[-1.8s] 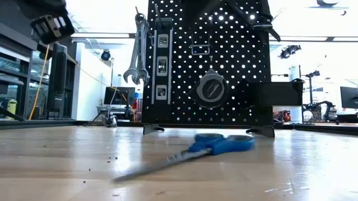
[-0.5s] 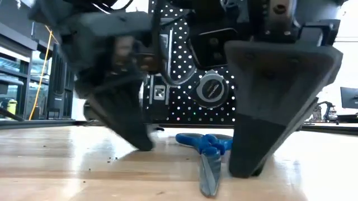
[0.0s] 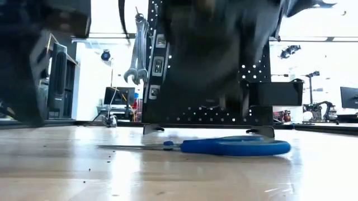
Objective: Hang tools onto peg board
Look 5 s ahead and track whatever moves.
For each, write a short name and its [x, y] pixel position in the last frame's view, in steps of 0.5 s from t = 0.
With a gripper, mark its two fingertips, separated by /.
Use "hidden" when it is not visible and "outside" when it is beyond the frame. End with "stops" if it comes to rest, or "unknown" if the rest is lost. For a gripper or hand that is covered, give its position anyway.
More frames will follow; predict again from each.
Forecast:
blue-handled scissors: [215, 147] [226, 152] [226, 152] [226, 152] [227, 151] [228, 149] [229, 146] [230, 146] [237, 138] [258, 98] [271, 74]
robot's left gripper: [48, 112]/[48, 112] [143, 93]/[143, 93] [180, 89]/[180, 89] [164, 119]/[164, 119] [161, 130]/[161, 130] [141, 154]/[141, 154] [143, 152]/[143, 152] [145, 151]/[145, 151] [147, 151]/[147, 151] [145, 144]/[145, 144] [55, 70]/[55, 70]
robot's right gripper: [156, 122]/[156, 122] [264, 132]/[264, 132] [330, 166]/[330, 166] outside outside [335, 146]/[335, 146] [279, 83]/[287, 92] [262, 95]/[288, 126] [227, 126]/[257, 163] [199, 139]/[203, 142] outside

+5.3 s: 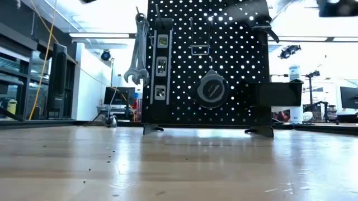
blue-handled scissors: hidden hidden [265, 3] [268, 1] [252, 2] [225, 4] hidden hidden hidden hidden hidden
robot's left gripper: outside outside outside outside outside [192, 5]/[192, 3] outside outside outside outside outside
robot's right gripper: outside [296, 3]/[295, 5] [288, 10]/[287, 12] [282, 5]/[281, 7] [274, 4]/[273, 6] outside/[268, 7] outside outside outside/[246, 4] stops

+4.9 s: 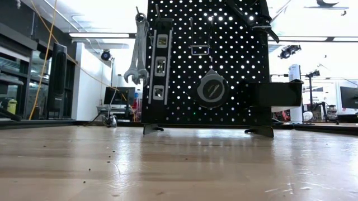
robot's left gripper: outside outside outside outside outside outside [108, 24]/[108, 24] [110, 34]/[110, 34] [110, 37]/[110, 37] [110, 40]/[110, 40] [110, 41]/[110, 41]
robot's right gripper: outside/[247, 4] outside/[247, 4] outside/[247, 4] outside/[246, 4] outside outside outside outside [308, 16]/[308, 16] outside outside

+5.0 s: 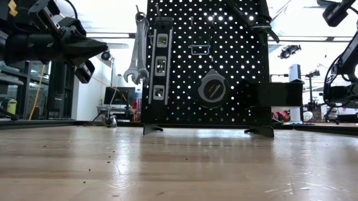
robot's left gripper: [110, 41]/[110, 41] [110, 41]/[110, 41] [110, 41]/[110, 41] [110, 42]/[110, 42] [110, 42]/[110, 42] [109, 44]/[109, 44] [109, 47]/[109, 47] [108, 50]/[108, 50] [90, 19]/[90, 19] [94, 41]/[94, 41] [92, 40]/[92, 40]
robot's right gripper: outside outside outside [287, 6]/[287, 6] [274, 33]/[274, 33] [288, 21]/[288, 21] [281, 29]/[281, 29] [278, 60]/[278, 60] [289, 45]/[289, 45] stops

